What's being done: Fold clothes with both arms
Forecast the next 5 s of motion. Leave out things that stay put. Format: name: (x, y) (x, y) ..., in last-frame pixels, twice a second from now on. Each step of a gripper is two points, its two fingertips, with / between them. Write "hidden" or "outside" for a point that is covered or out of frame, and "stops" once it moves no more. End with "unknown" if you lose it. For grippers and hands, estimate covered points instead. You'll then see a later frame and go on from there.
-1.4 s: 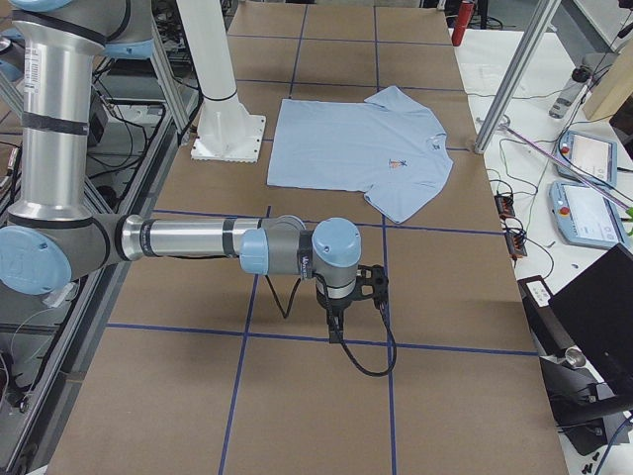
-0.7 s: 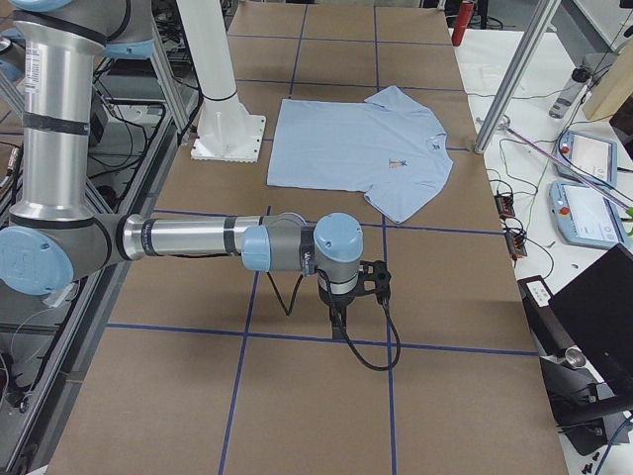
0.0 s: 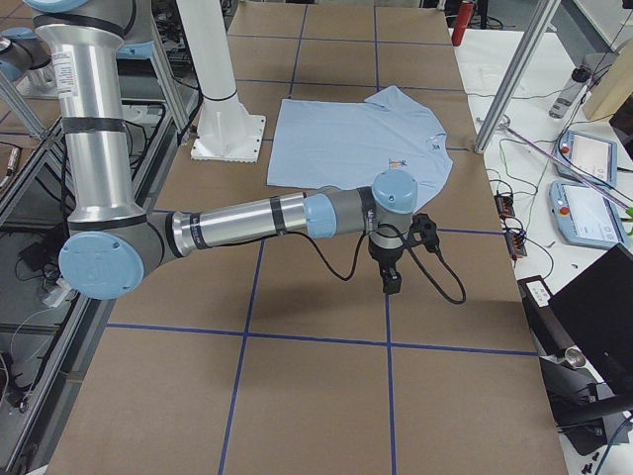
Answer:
robot's right gripper: (376, 259)/(386, 290) (402, 241)/(416, 269) (403, 208)/(412, 233) (401, 207)/(407, 227) (397, 211)/(402, 226) (397, 215)/(401, 226) (400, 218)/(400, 219) (402, 201)/(403, 201) (404, 169)/(404, 169) (400, 158)/(400, 158) (398, 148)/(400, 156)

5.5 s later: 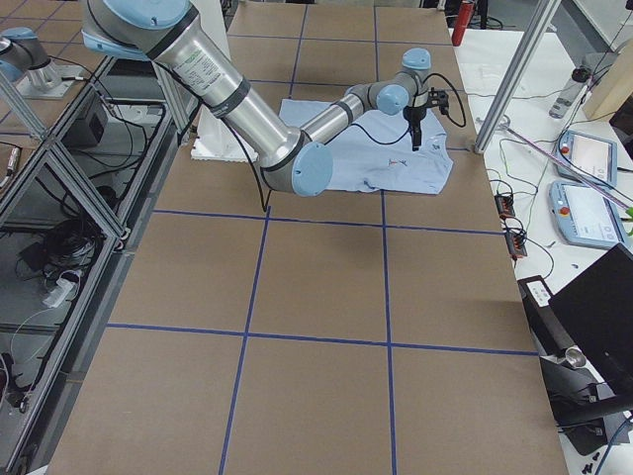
robot's left gripper: outside (389, 9)/(384, 16) (392, 41)/(389, 48) (391, 69)/(391, 75) (392, 80)/(392, 86) (395, 84)/(396, 89) (394, 88)/(394, 92) (393, 90)/(393, 92) (395, 97)/(395, 97) (391, 113)/(391, 113) (391, 119)/(391, 119)
robot's right gripper: (412, 133)/(415, 151) (436, 145)/(445, 164) (451, 178)/(465, 202) (451, 187)/(466, 212) stops

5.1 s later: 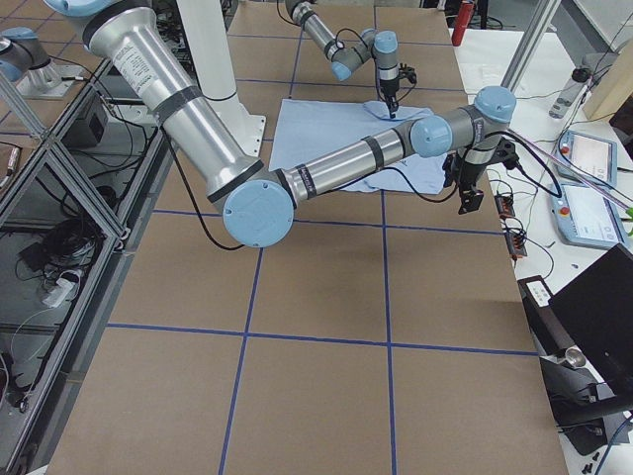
robot's left gripper: (391, 119)/(391, 120) (387, 110)/(389, 117) (370, 92)/(370, 100) (346, 80)/(344, 85) (315, 84)/(315, 88) (298, 94)/(299, 99) (291, 96)/(291, 102) (288, 98)/(288, 105) (287, 101)/(288, 106) stops
robot's right gripper: (446, 187)/(460, 212) (429, 172)/(439, 196) (376, 153)/(379, 174) (332, 150)/(329, 172) (294, 150)/(286, 171) (284, 155)/(274, 175) stops

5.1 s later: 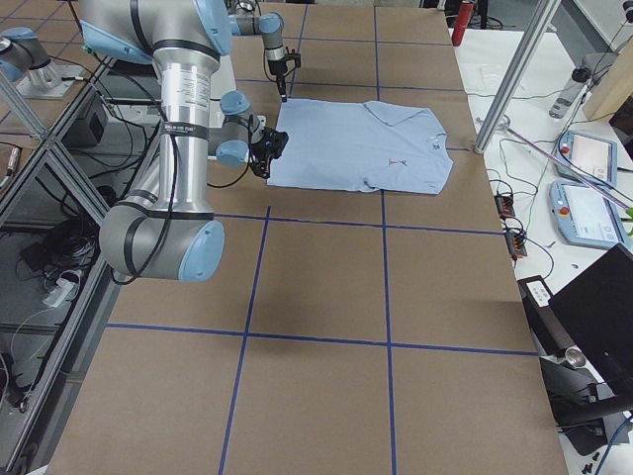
robot's right gripper: (279, 157)/(268, 177) (270, 169)/(259, 184) (270, 175)/(259, 189) (274, 176)/(264, 189) (277, 177)/(268, 189) (276, 175)/(268, 186) (276, 174)/(270, 181) (276, 176)/(269, 185) (275, 178)/(269, 186) (274, 180)/(269, 185) (272, 183)/(271, 184)

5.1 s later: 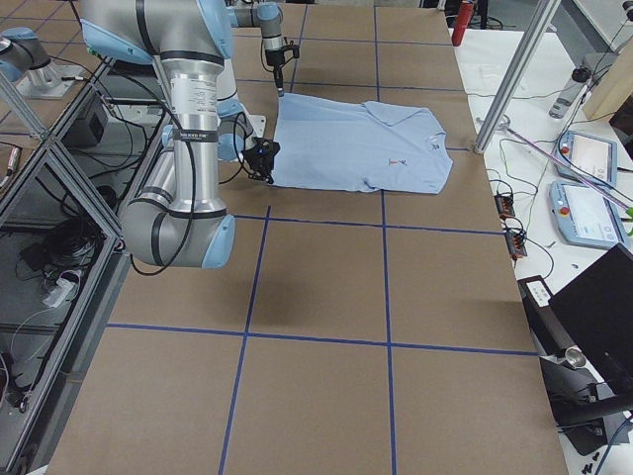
light blue t-shirt: (358, 145) (350, 142) (342, 138) (342, 138) (349, 139) (357, 141) stops
robot's left gripper: (281, 98)/(281, 98) (271, 81)/(271, 81) (270, 47)/(270, 47) (312, 46)/(312, 46) (343, 53)/(343, 53) (362, 74)/(362, 74) (375, 95)/(375, 95) (376, 99)/(376, 99) (378, 97)/(377, 99) (358, 85)/(355, 93) (330, 89)/(328, 97)
robot's right gripper: (271, 182)/(271, 182) (262, 154)/(262, 154) (266, 131)/(266, 132) (308, 124)/(307, 124) (341, 129)/(341, 130) (361, 146)/(361, 146) (374, 168)/(374, 168) (377, 175)/(376, 175) (380, 173)/(379, 178) (386, 164)/(382, 180) (386, 164)/(383, 180)

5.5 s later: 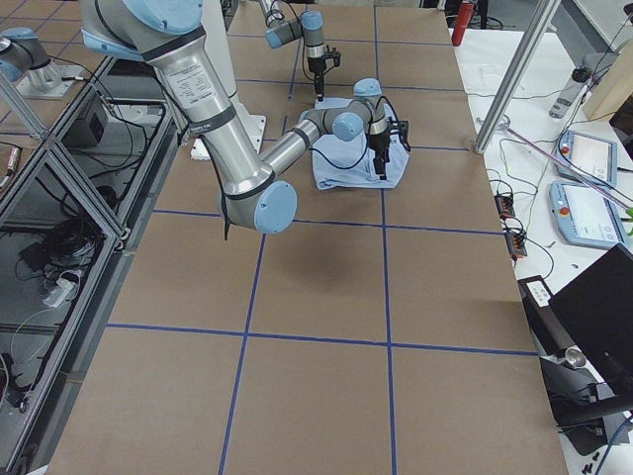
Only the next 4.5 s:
light blue t-shirt: (359, 144) (359, 144) (359, 144) (363, 136) (366, 128) (377, 120) (382, 116) (386, 113) stops
robot's left gripper: (321, 98)/(320, 103) (319, 101)/(318, 106) (318, 104)/(318, 105) (321, 100)/(321, 100) (354, 86)/(354, 86) (399, 82)/(399, 82) (416, 74)/(416, 74) (415, 67)/(410, 77) stops
robot's right gripper: (386, 164)/(383, 179) (386, 164)/(383, 180) (386, 164)/(383, 179) (386, 164)/(383, 180) (386, 164)/(383, 180) (386, 163)/(383, 179) (386, 161)/(383, 177) (383, 144)/(379, 161) (371, 136)/(366, 147) (362, 137)/(358, 146)

